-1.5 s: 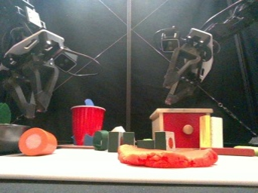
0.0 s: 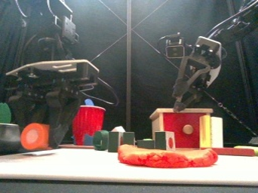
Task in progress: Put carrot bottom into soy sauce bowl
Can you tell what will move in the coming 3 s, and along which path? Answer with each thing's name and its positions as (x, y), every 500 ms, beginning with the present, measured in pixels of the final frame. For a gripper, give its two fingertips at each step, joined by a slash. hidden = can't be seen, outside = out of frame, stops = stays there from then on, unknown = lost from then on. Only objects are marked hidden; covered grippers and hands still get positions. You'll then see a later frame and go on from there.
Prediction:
orange toy carrot bottom: (37, 136) (25, 127) (13, 118) (4, 111) hidden hidden hidden
left gripper: (25, 144)/(53, 148) (16, 135)/(36, 134) (7, 125)/(20, 121) (0, 118)/(6, 111) (0, 116)/(5, 111) (1, 108)/(9, 100) (0, 114)/(2, 108)

